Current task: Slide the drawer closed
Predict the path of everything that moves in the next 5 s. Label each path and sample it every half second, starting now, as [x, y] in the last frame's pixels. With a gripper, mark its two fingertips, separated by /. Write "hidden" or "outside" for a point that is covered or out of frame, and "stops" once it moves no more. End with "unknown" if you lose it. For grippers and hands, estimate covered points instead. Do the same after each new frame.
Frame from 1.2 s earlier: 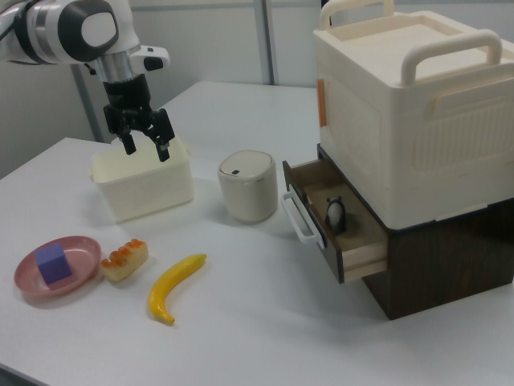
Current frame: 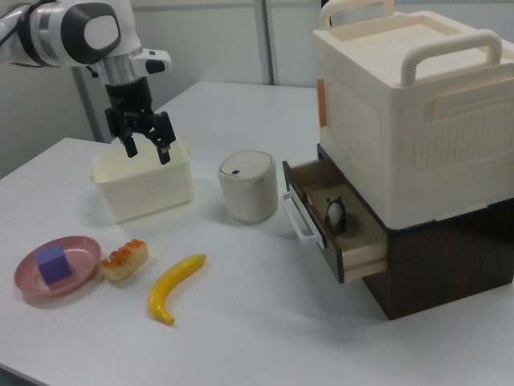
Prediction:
gripper: [167, 163]/[137, 157] [159, 167]/[148, 165] [155, 168]/[155, 168] [193, 171]/[193, 171] [238, 198]/[238, 198] [264, 215]/[264, 215] [274, 220]/[274, 219] [291, 219]/[291, 219] [293, 220]/[293, 220] [284, 227]/[284, 227] [277, 240]/[277, 240]

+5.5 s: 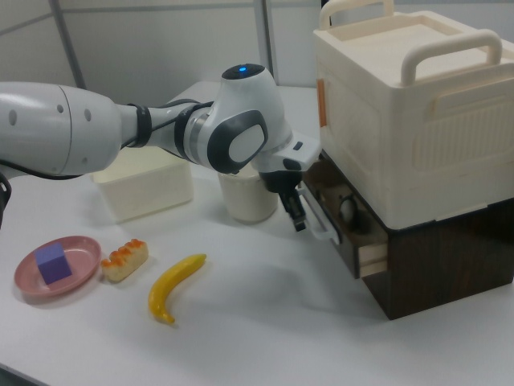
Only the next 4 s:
dark wooden drawer with white handle: [348, 215] [355, 212] [363, 209] [370, 207] stops
gripper: [304, 229]/[304, 228] [333, 217]/[333, 217] [332, 216]/[332, 215] [289, 189]/[289, 189] [226, 171]/[226, 171] [192, 164]/[185, 163] [181, 163]/[161, 160] [181, 166]/[153, 161] [179, 165]/[151, 159]

